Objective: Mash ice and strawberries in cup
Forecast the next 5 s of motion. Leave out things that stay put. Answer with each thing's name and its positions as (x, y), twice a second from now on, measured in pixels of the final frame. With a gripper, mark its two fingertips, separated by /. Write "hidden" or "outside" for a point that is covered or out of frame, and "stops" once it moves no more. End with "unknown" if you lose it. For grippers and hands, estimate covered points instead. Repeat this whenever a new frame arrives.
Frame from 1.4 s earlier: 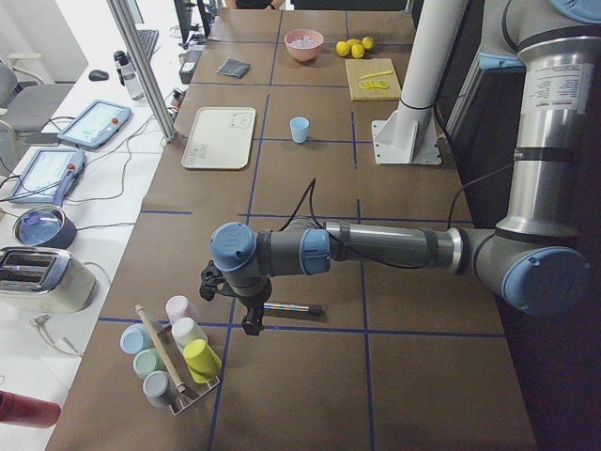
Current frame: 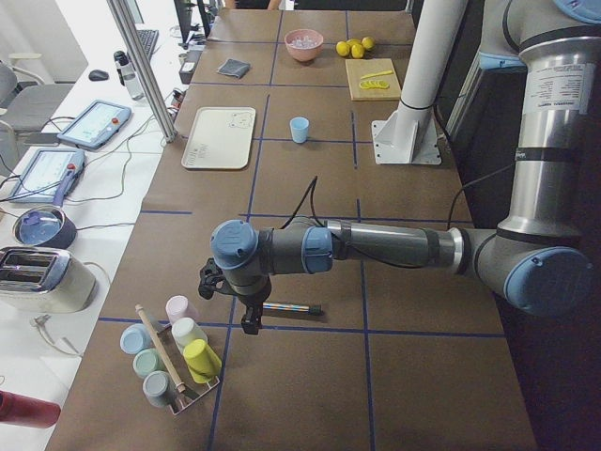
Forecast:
robot's right gripper: (294, 10)/(290, 2) (304, 19)/(299, 12) (306, 29)/(302, 24) (308, 35)/(304, 30) (306, 39)/(302, 35) (307, 40)/(303, 35) stops

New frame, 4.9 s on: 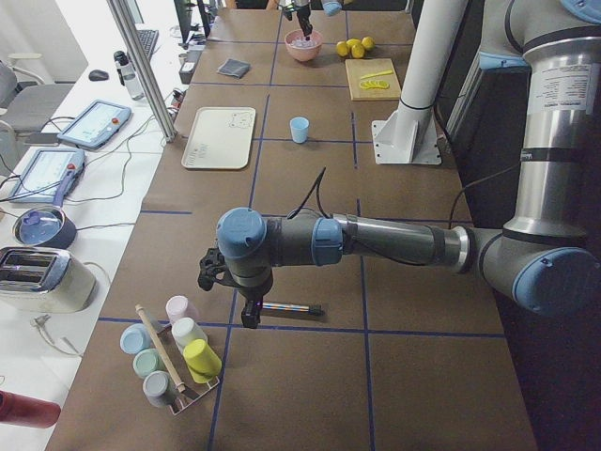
clear ice cube: (308, 41) (305, 35) (303, 29) (300, 22) (297, 50) (295, 82) (298, 111) (299, 116) hidden hidden hidden
robot's right gripper: (308, 42)/(306, 39) (308, 38)/(307, 36) (307, 25)/(305, 23) (292, 26)/(291, 24) (289, 54)/(289, 52) (295, 94)/(296, 91) (299, 115)/(299, 112) (300, 118)/(300, 115) (300, 119)/(300, 116) (300, 121)/(301, 113) (300, 121)/(301, 111)

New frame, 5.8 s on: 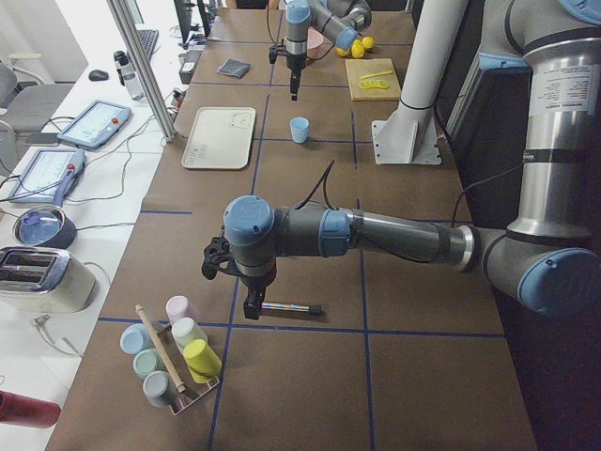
robot's left gripper: (257, 311)/(266, 276) (257, 306)/(266, 272) (260, 301)/(269, 267) (263, 299)/(272, 265) (263, 298)/(272, 264) stops
robot's right gripper: (294, 88)/(295, 77) (302, 51)/(302, 42) (309, 29)/(306, 22) (314, 28)/(311, 19) (311, 35)/(308, 26) (313, 43)/(310, 34) (312, 46)/(309, 38) stops

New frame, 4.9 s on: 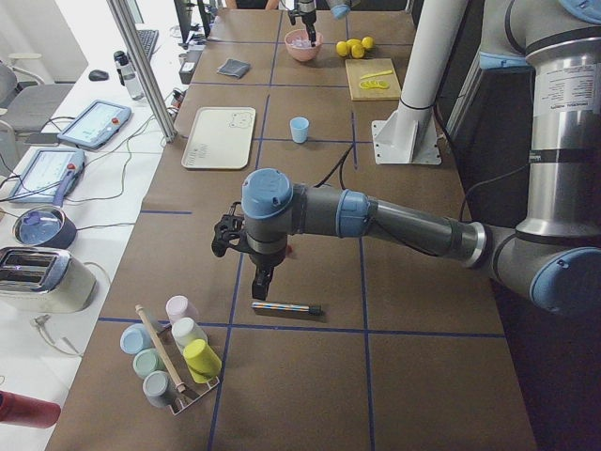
clear ice cube: (312, 44) (311, 43) (311, 43) (304, 37) (299, 42) (301, 71) (304, 100) (305, 116) (304, 118) (303, 120) hidden
robot's right gripper: (313, 48)/(311, 42) (313, 48)/(311, 42) (311, 46)/(310, 44) (307, 36)/(306, 34) (292, 39)/(291, 37) (294, 74)/(294, 71) (305, 109)/(305, 105) (305, 120)/(305, 116) (304, 121)/(304, 118) (303, 122)/(304, 115) (302, 122)/(303, 110)

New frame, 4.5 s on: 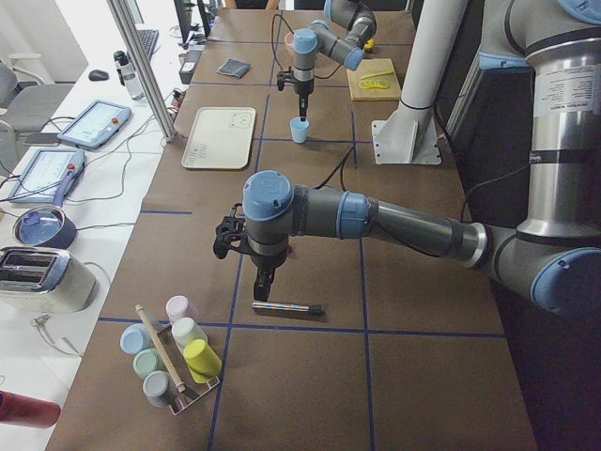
robot's left gripper: (264, 295)/(273, 261) (264, 294)/(273, 261) (264, 294)/(273, 260) (263, 290)/(273, 257) (262, 285)/(273, 252) (262, 283)/(273, 250) stops
robot's right gripper: (303, 122)/(304, 115) (302, 122)/(303, 110) (296, 112)/(297, 100) (299, 69)/(299, 59) (303, 42)/(302, 33) (304, 38)/(301, 30) (305, 42)/(302, 33) (301, 45)/(299, 36) stops

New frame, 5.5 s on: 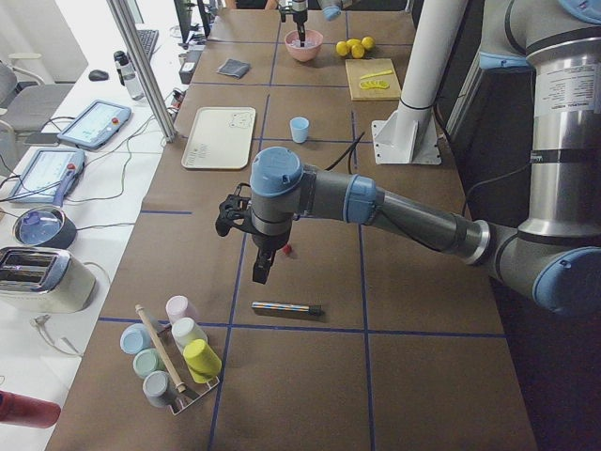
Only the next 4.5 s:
clear ice cube: (302, 44) (302, 42) (302, 44) (299, 58) (296, 71) (297, 90) (302, 115) (303, 117) (303, 120) (304, 122)
robot's right gripper: (302, 48)/(301, 41) (303, 46)/(302, 44) (301, 39)/(300, 37) (293, 33)/(293, 31) (291, 59)/(291, 56) (301, 98)/(301, 95) (303, 117)/(303, 114) (306, 121)/(306, 117) (305, 122)/(306, 116) (305, 123)/(305, 109)

